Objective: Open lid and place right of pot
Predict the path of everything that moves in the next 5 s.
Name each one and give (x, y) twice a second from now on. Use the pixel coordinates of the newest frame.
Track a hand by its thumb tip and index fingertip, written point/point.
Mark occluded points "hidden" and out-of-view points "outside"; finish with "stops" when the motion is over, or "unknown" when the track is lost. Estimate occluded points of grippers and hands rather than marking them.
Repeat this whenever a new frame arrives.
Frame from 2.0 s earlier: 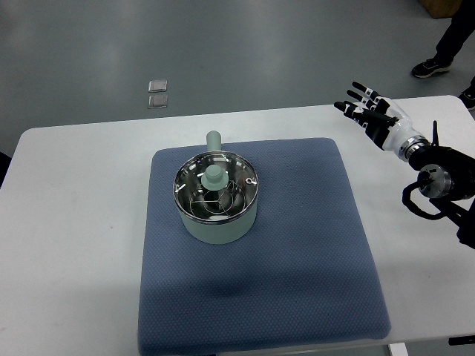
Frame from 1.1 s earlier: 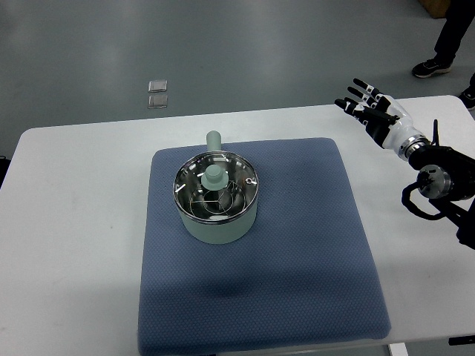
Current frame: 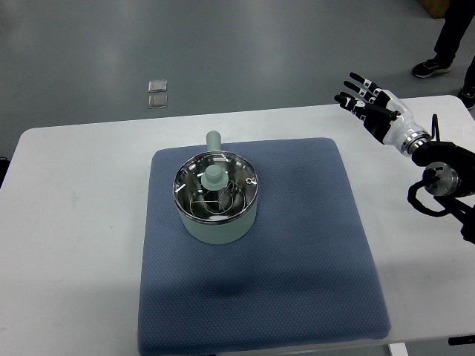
white and black robot hand: (335, 98)/(341, 93) (309, 88)/(312, 69) (264, 102)/(244, 45) (231, 144)/(178, 97) (232, 172)/(173, 149) (229, 174)/(183, 161) (225, 178)/(187, 169) (224, 179)/(190, 171) (224, 178)/(192, 172) (224, 178)/(197, 174) (222, 177)/(201, 176)

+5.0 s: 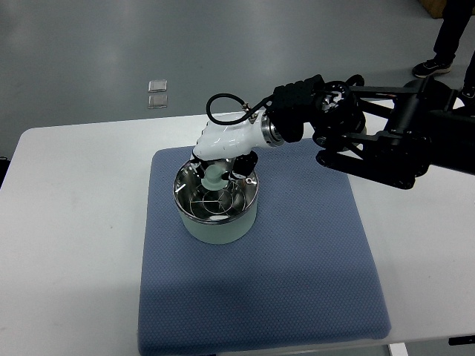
glass lid with green knob: (216, 186) (216, 186) (218, 182) (222, 175) (242, 155) (297, 138) (307, 187) (298, 201) stops
white and black robot hand: (222, 177)/(201, 176) (222, 176)/(202, 176) (224, 172)/(204, 172) (228, 163)/(208, 163) (250, 143)/(228, 142) (305, 125)/(284, 122) (315, 177)/(296, 172) (309, 191)/(281, 179) (312, 169)/(271, 131) (303, 97)/(310, 73) (318, 104)/(331, 96)

